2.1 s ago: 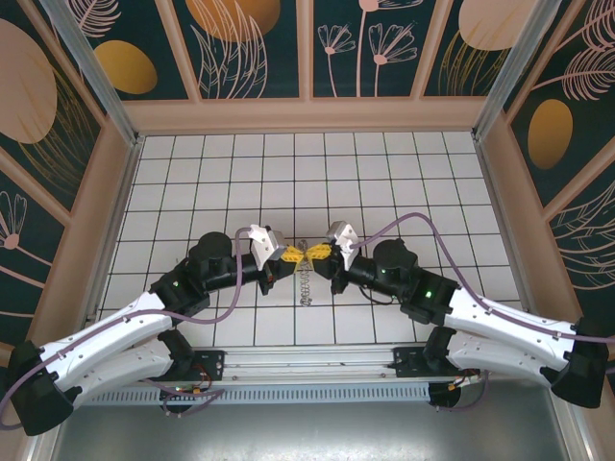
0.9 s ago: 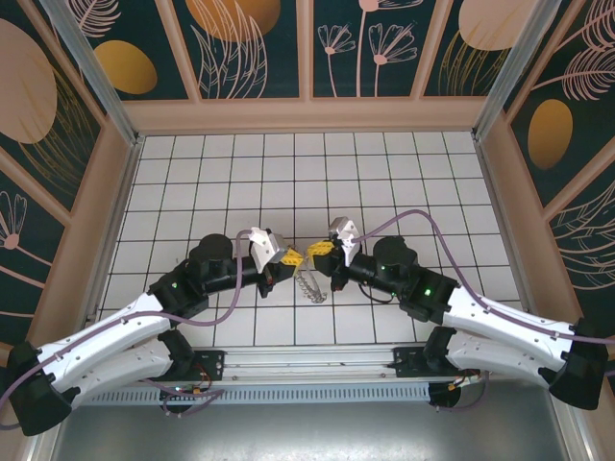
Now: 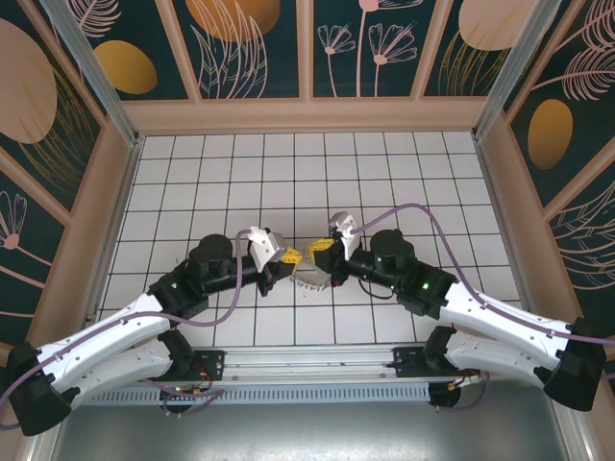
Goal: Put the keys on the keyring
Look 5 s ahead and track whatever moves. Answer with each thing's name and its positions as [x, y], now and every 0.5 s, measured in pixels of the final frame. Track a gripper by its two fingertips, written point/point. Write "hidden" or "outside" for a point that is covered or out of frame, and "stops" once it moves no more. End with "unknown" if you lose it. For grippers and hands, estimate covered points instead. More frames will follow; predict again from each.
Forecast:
metal ring plate with keyrings: [307, 266] [306, 276] [309, 287] [310, 285] [310, 284] [310, 283] [311, 285] [312, 287] [312, 284] [312, 288] [311, 290]
key with yellow tag: [311, 256] [307, 263] [309, 273] [310, 277] [311, 275] stops
robot's left gripper: [301, 257]/[301, 257] [302, 259]/[302, 259] [305, 268]/[305, 268] [308, 272]/[308, 272] [309, 274]/[309, 274] [311, 265]/[312, 269] [311, 266]/[311, 266] [312, 269]/[312, 269] [312, 269]/[312, 269] [314, 256]/[316, 262] [312, 261]/[314, 270]
robot's right gripper: [311, 247]/[311, 247] [317, 249]/[324, 242] [319, 265]/[323, 252] [314, 280]/[317, 265] [315, 274]/[315, 273] [316, 271]/[316, 271] [316, 268]/[316, 268] [315, 272]/[316, 268] [316, 271]/[316, 271] stops

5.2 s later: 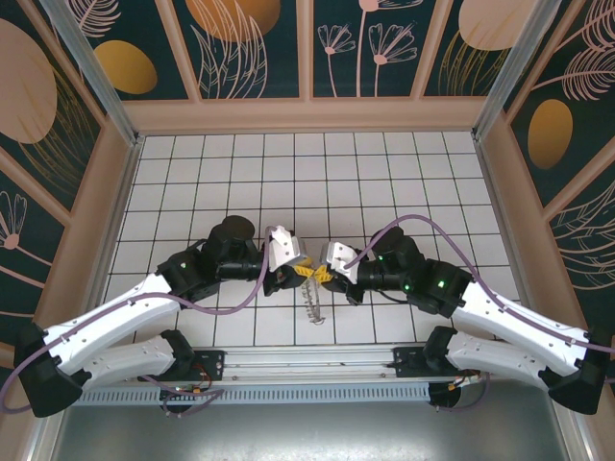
robot's right gripper: [317, 276]/[317, 276] [318, 274]/[318, 274] [317, 274]/[317, 274] [317, 271]/[317, 270] [318, 271]/[319, 264] [317, 270]/[320, 259] [317, 263]/[318, 262] [317, 260]/[317, 259] [318, 259]/[319, 259] [325, 266]/[332, 249] [314, 276]/[317, 260]

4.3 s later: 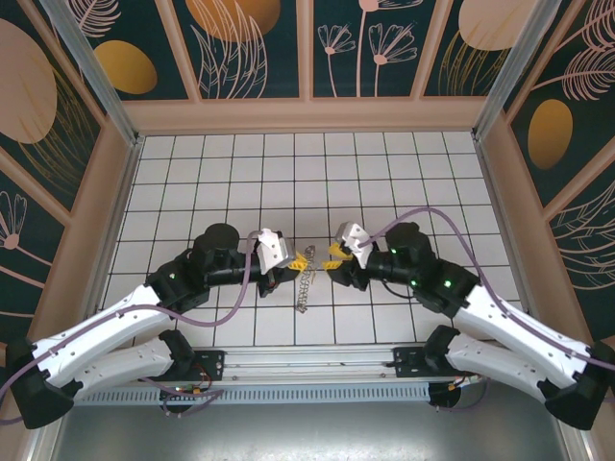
robot's right gripper: [323, 264]/[329, 252] [315, 276]/[320, 258] [314, 273]/[316, 266] [315, 270]/[315, 270] [315, 268]/[315, 268] [314, 270]/[316, 263] [316, 270]/[316, 270] [314, 269]/[314, 269] stops

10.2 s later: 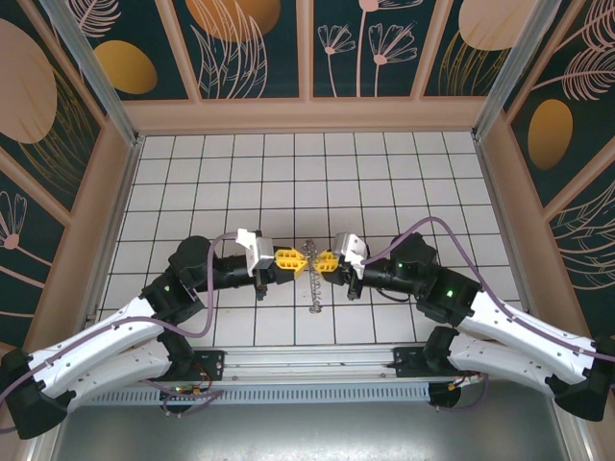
metal ring plate with keyrings: [312, 277] [316, 277] [314, 279] [314, 276] [320, 278] [318, 277] [317, 279] [319, 267] [320, 233] [308, 190] [304, 175]
robot's left gripper: [307, 261]/[307, 261] [312, 261]/[312, 261] [315, 259]/[315, 259] [317, 262]/[317, 262] [317, 264]/[317, 264] [317, 264]/[317, 264] [315, 265]/[315, 265] [303, 252]/[312, 275] [269, 237]/[294, 263] [254, 240]/[283, 260] [251, 239]/[281, 257]
robot's right gripper: [314, 264]/[315, 263] [316, 259]/[317, 259] [320, 258]/[320, 257] [322, 257]/[322, 256] [324, 255]/[324, 255] [324, 252]/[324, 252] [323, 249]/[324, 248] [322, 241]/[322, 241] [326, 208]/[326, 208] [310, 167]/[310, 166] [299, 155]/[299, 155]

